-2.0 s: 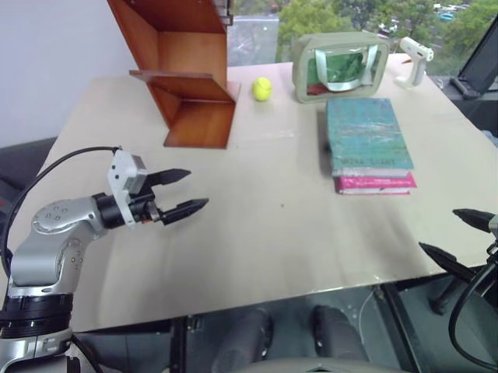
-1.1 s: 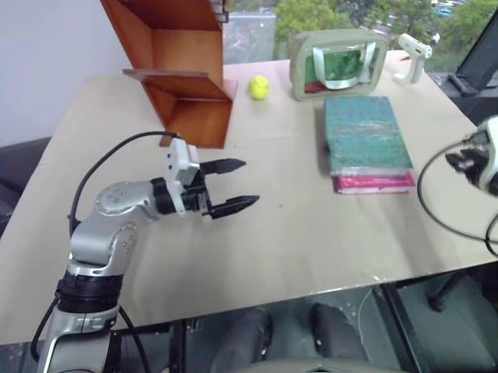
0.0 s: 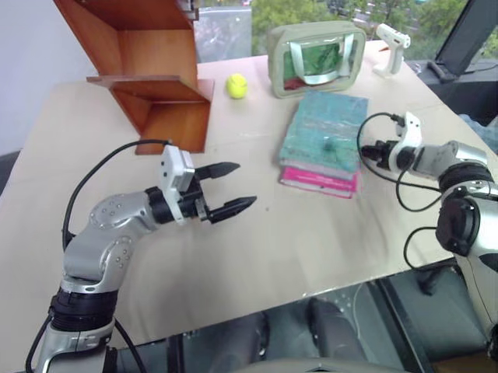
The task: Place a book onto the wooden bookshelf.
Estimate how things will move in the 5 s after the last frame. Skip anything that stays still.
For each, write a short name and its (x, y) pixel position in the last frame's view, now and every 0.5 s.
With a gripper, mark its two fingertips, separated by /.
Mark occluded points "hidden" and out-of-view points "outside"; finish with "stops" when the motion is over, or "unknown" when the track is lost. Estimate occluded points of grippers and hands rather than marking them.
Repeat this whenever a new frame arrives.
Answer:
teal book: (324, 133) (324, 134) (320, 135) (319, 138) (316, 138) (316, 145) (319, 166) (328, 166) (330, 166) (333, 163) (320, 155)
pink book: (327, 149) (319, 150) (316, 151) (317, 152) (314, 152) (314, 152) (317, 155) (321, 155) (324, 155) (324, 155) (328, 155)
left gripper: (240, 166)/(257, 198) (237, 162)/(254, 195) (238, 160)/(254, 192) (233, 164)/(251, 195) (235, 165)/(251, 195) (226, 169)/(244, 198) (229, 162)/(247, 193) (240, 165)/(257, 187) (292, 162)/(278, 177) (304, 174)/(296, 181) (294, 171)/(286, 180)
right gripper: (364, 148)/(361, 151) (356, 179)/(352, 181) (313, 124)/(310, 126) (313, 159)/(310, 162) (301, 128)/(298, 131) (289, 143)/(286, 146) (296, 160)/(290, 169) (329, 151)/(309, 186) (370, 186)/(342, 225) (379, 191)/(346, 227) (391, 161)/(351, 198)

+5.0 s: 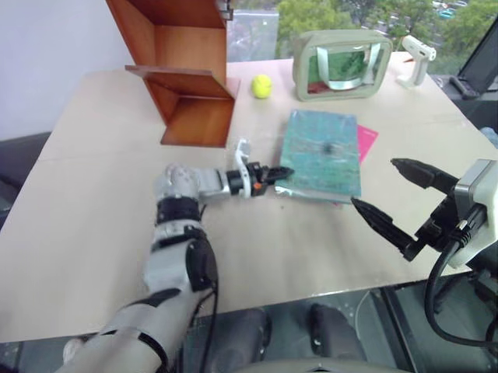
teal book: (320, 155) (324, 161) (335, 158) (334, 157) (325, 152) (302, 154) (295, 150) (299, 148) (303, 150) stops
left gripper: (294, 171)/(286, 180) (287, 175)/(279, 189) (307, 168)/(298, 182) (305, 175)/(296, 186) (306, 171)/(297, 181) (290, 175)/(284, 186) (286, 167)/(280, 180) (295, 165)/(288, 180) (307, 172)/(299, 185) (314, 173)/(304, 192) (299, 169)/(292, 190)
right gripper: (391, 161)/(351, 198) (374, 157)/(338, 195) (370, 160)/(335, 198) (371, 160)/(335, 198) (371, 161)/(335, 198) (363, 161)/(330, 201) (361, 164)/(330, 204) (361, 164)/(329, 204) (362, 162)/(330, 202) stops

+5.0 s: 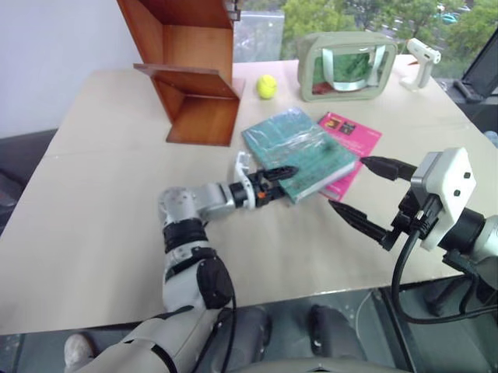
teal book: (300, 153) (301, 152) (297, 151) (300, 151) (300, 151) (300, 149) (305, 118) (285, 51) (200, 8) (164, 35) (165, 48)
pink book: (330, 155) (330, 155) (330, 155) (330, 155) (330, 155) (330, 155) (330, 155) (329, 155) (323, 155) (322, 154) (319, 152)
left gripper: (299, 169)/(292, 190) (301, 173)/(290, 193) (284, 175)/(276, 195) (272, 157)/(266, 181) (276, 143)/(274, 166) (282, 147)/(278, 162) (282, 118)/(278, 132) (266, 44)/(264, 60) (207, 2)/(217, 26) (185, 14)/(194, 55) (174, 26)/(188, 71)
right gripper: (360, 159)/(328, 200) (357, 159)/(326, 200) (355, 158)/(325, 200) (352, 155)/(322, 199) (350, 159)/(322, 203) (354, 159)/(324, 202) (359, 152)/(328, 194) (403, 111)/(361, 154) (414, 83)/(368, 130) (394, 71)/(351, 121) (376, 62)/(336, 117)

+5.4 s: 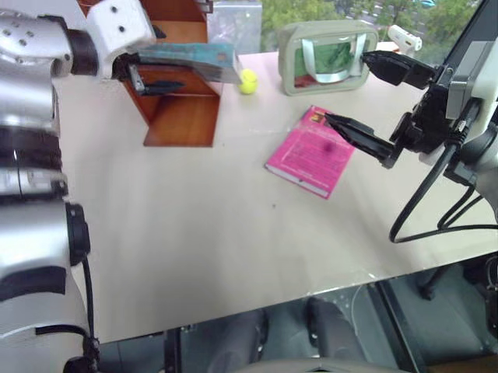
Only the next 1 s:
teal book: (166, 58) (170, 59) (176, 63)
left gripper: (166, 35)/(184, 85) (255, 100)/(283, 129) (247, 164)/(271, 184)
right gripper: (361, 56)/(324, 115) (373, 62)/(331, 120) (416, 164)/(380, 196)

